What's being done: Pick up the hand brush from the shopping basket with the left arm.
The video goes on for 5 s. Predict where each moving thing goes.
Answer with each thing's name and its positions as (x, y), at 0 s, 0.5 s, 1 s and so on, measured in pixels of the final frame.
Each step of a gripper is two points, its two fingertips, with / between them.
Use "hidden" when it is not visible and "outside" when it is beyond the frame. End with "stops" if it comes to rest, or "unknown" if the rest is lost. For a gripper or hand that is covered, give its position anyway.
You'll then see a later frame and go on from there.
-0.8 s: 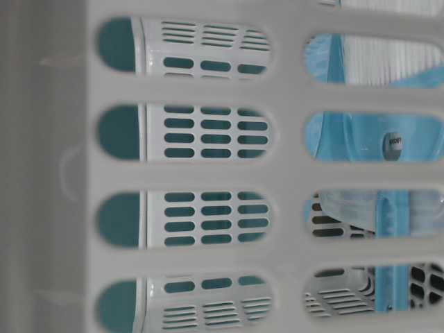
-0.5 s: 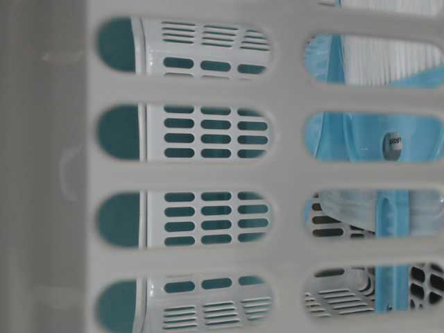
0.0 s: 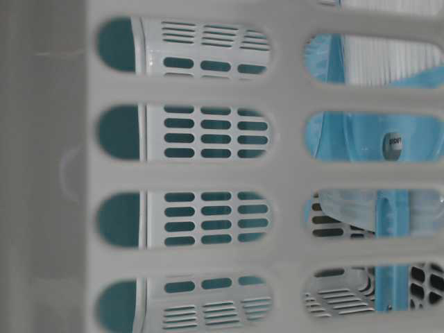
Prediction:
black robot gripper: outside (262, 235)/(279, 273) (344, 236)/(391, 263) (403, 245)/(439, 273) (414, 246)/(443, 273) outside outside outside outside outside outside

